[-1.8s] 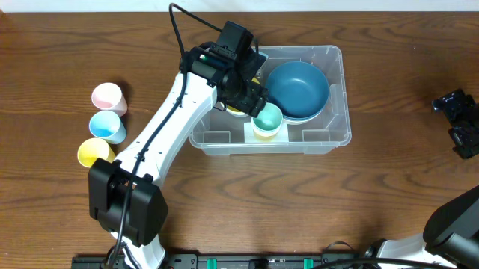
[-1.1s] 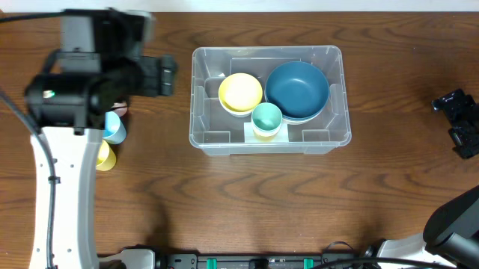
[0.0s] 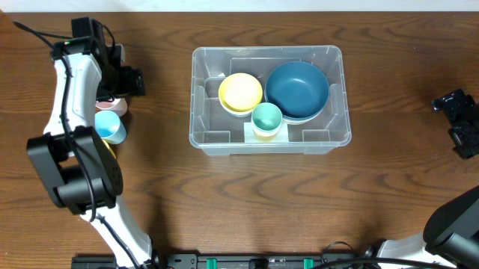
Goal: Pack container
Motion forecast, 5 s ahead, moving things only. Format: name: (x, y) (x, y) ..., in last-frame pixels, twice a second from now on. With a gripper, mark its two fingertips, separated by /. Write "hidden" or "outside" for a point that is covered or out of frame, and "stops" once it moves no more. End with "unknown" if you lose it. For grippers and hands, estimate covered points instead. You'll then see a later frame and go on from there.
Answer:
pink cup: (109, 99) (114, 103) (115, 103) (120, 105) hidden hidden (222, 112) (219, 120) (219, 126) stops
robot's left gripper: (112, 99)/(142, 93) (125, 98)/(131, 97) (128, 101)/(129, 101) (133, 100)/(134, 100) (146, 69)/(147, 68) (214, 85)/(215, 85) (224, 112)/(225, 112) (224, 120)/(225, 121) (226, 129)/(228, 130) (210, 123)/(241, 138) (173, 91)/(213, 102)

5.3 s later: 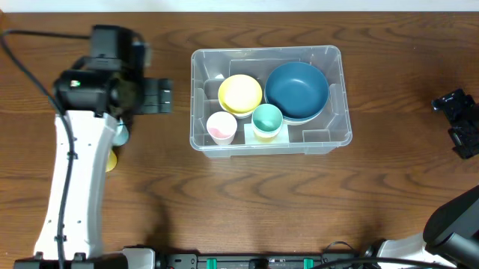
light blue cup: (110, 129) (110, 129) (110, 129) (112, 127) (120, 130) (149, 99) hidden (213, 109) (211, 114) (217, 122) (220, 123)
robot's left gripper: (115, 104)/(158, 99) (99, 117)/(136, 106) (111, 122)/(140, 114) (127, 125)/(136, 123) (134, 128)/(135, 128) (164, 99)/(165, 98) (222, 96)/(223, 97) (225, 114)/(226, 114) (224, 122)/(224, 122) (222, 122)/(225, 123) (209, 117)/(235, 126)

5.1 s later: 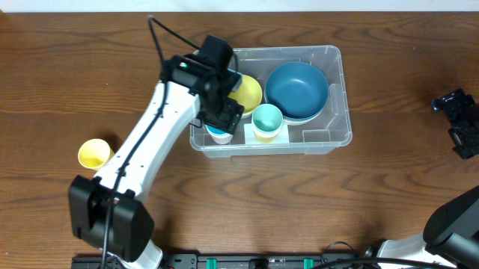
yellow cup: (97, 155) (97, 155) (97, 155) (97, 155) (98, 154) (101, 152) (119, 135) (137, 118) (151, 104) hidden hidden
robot's left gripper: (202, 115)/(232, 124) (110, 122)/(154, 118) (81, 143)/(119, 125) (93, 148)/(127, 131) (103, 151)/(125, 139) (115, 147)/(117, 146) (131, 139)/(132, 138) (155, 124)/(156, 124) (171, 104)/(171, 104) (214, 110)/(215, 111) (218, 115)/(219, 116)

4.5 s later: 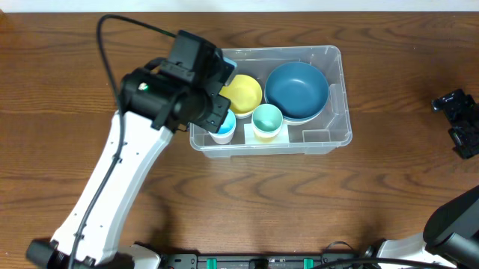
yellow cup: hidden hidden (212, 114) (219, 120) stops
robot's left gripper: (214, 110)/(214, 110) (218, 115)/(219, 115) (211, 115)/(224, 120) (200, 111)/(235, 126) (162, 109)/(208, 124) (119, 153)/(173, 171) (67, 186)/(130, 196) (77, 163)/(135, 166) (108, 140)/(158, 143) (124, 141)/(169, 145) (137, 144)/(178, 148)

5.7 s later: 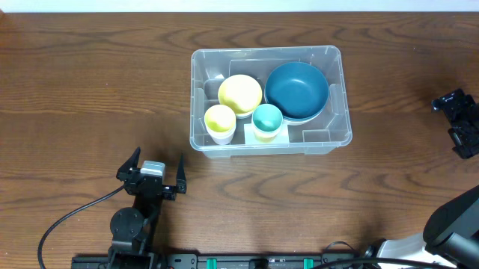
robot's right gripper: (436, 112)/(456, 147) (436, 112)/(455, 147) (400, 101)/(425, 131) (309, 96)/(348, 107) (331, 43)/(375, 48) (354, 108)/(395, 110) (347, 140)/(386, 140) (344, 149)/(381, 149) stops

